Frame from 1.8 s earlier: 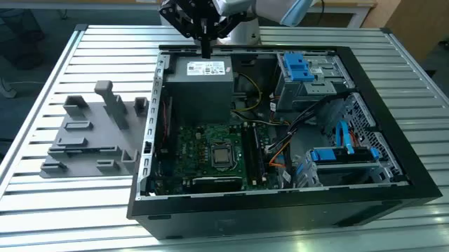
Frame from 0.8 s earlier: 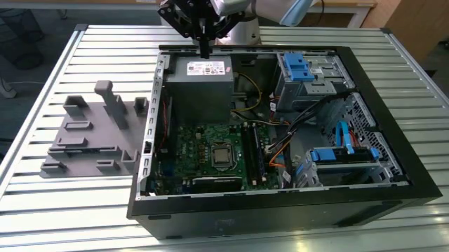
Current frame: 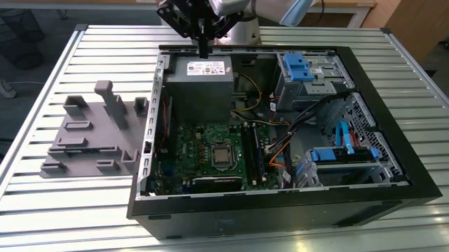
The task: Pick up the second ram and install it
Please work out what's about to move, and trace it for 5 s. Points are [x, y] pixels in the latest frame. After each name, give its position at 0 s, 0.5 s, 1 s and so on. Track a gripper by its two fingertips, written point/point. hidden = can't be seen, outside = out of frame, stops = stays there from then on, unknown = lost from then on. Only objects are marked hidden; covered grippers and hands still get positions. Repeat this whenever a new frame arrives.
gripper: [205, 60]/[204, 60] [204, 60]/[204, 60] [203, 60]/[202, 60] [202, 60]/[201, 60] [200, 60]/[200, 60] [197, 60]/[197, 60] [194, 60]/[194, 60] [192, 60]/[192, 60] stops

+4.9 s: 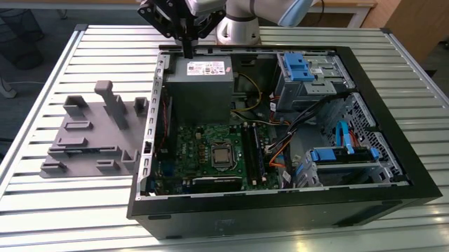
gripper: [190, 60]/[190, 60] [189, 60]/[189, 60] [188, 60]/[187, 60] [186, 60]/[186, 60] [185, 61]/[184, 60] [183, 61]/[183, 61] [182, 61]/[181, 61] [181, 61]/[180, 61] [179, 61]/[179, 61] stops

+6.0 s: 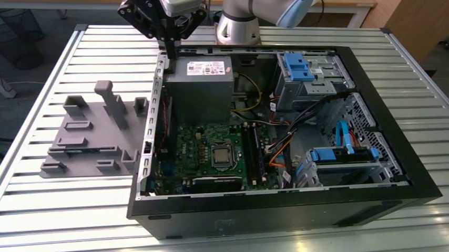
gripper: [175, 61]/[174, 61] [174, 61]/[173, 61] [173, 61]/[172, 61] [172, 61]/[172, 61] [171, 61]/[171, 61] [170, 61]/[170, 61] [169, 61]/[169, 61] [168, 61]/[168, 61] stops

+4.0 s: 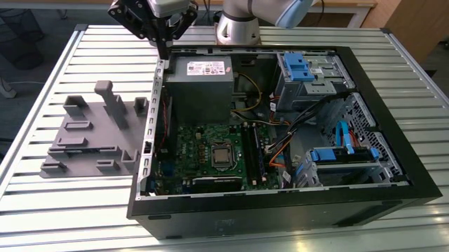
gripper: [167, 61]/[167, 61] [166, 61]/[166, 61] [165, 61]/[165, 61] [164, 62]/[164, 62] [163, 62]/[163, 62] [162, 62]/[161, 62] [160, 62]/[159, 62] [158, 62]/[157, 62] [156, 62]/[156, 62] stops

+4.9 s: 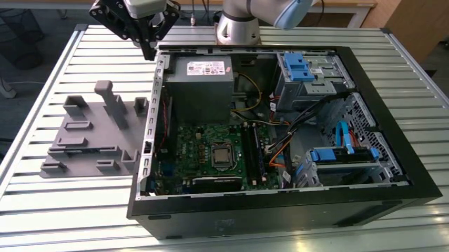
gripper: [153, 62]/[152, 62] [151, 62]/[151, 62] [150, 62]/[150, 62] [148, 62]/[148, 62] [147, 62]/[147, 62] [146, 62]/[145, 62] [144, 62]/[144, 62] [143, 62]/[142, 62] [141, 62]/[141, 62] stops

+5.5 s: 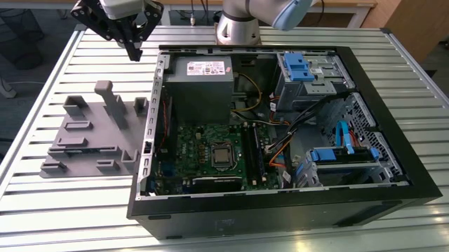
gripper: [139, 62]/[138, 62] [139, 62]/[138, 62] [137, 62]/[137, 62] [134, 62]/[134, 62] [133, 63]/[133, 63] [132, 63]/[132, 63] [132, 63]/[131, 63] [131, 63]/[131, 63] stops

